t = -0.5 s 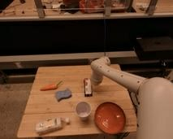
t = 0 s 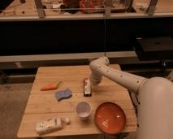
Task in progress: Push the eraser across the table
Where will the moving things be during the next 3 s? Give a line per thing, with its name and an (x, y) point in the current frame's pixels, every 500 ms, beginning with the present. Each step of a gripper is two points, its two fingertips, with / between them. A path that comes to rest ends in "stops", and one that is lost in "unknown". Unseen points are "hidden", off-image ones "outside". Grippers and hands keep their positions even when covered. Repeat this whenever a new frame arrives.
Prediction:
black and white eraser: (87, 87) (86, 87) (86, 87) (85, 87) (83, 87) (82, 87) (81, 87)
robot's right gripper: (91, 88)/(91, 87) (91, 87)/(90, 86) (90, 87)/(89, 86) (88, 87)/(87, 86) (87, 87)/(86, 86) (85, 87)/(85, 87) (80, 88)/(80, 87)

